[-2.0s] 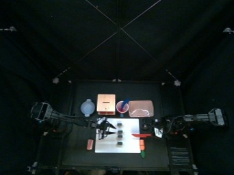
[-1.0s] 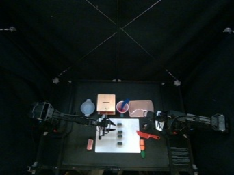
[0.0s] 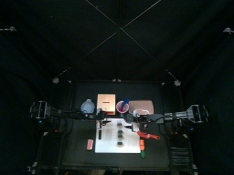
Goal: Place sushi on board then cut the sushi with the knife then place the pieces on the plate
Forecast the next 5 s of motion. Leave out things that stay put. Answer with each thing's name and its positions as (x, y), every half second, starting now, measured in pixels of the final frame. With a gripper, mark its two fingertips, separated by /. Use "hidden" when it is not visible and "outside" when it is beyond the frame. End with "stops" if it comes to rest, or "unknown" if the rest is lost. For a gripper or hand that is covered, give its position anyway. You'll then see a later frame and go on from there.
dark sushi piece: (120, 125) (120, 125) (120, 125) (123, 124) (129, 118) (134, 110) stops
robot's right gripper: (127, 128)/(127, 119) (122, 129)/(122, 121) (121, 129)/(121, 121) (122, 128)/(122, 123) (131, 121)/(132, 117) (135, 112)/(137, 109) (135, 112)/(138, 106) (130, 121)/(132, 114) (123, 135)/(123, 127) (123, 136)/(123, 128) (123, 134)/(123, 129)

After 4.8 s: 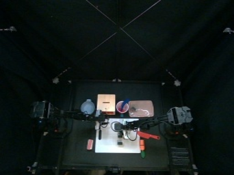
dark sushi piece: (120, 132) (124, 127) (138, 112) (139, 110) stops
dark sushi piece: (120, 137) (120, 137) (120, 137) (120, 137) (120, 137) (120, 137) (120, 137) (120, 137) (126, 126) (135, 113) (142, 106)
robot's right gripper: (122, 136)/(122, 128) (125, 129)/(126, 124) (138, 115)/(140, 111) (141, 111)/(144, 107) (139, 114)/(143, 109) (131, 132)/(131, 124) (125, 139)/(124, 131) (123, 141)/(123, 133) (126, 134)/(126, 129) (138, 115)/(140, 111) (144, 107)/(147, 103)

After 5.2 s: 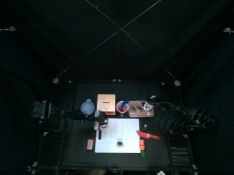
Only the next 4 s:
dark sushi piece: (120, 144) (120, 144) (120, 144) (120, 144) (120, 144) (120, 144) (130, 130) (142, 115) (145, 110)
robot's right gripper: (145, 108)/(148, 104) (143, 108)/(147, 103) (131, 122)/(133, 115) (125, 139)/(126, 131) (121, 146)/(122, 138) (121, 146)/(122, 139) (131, 132)/(133, 127) (146, 116)/(150, 112) (148, 113)/(153, 109)

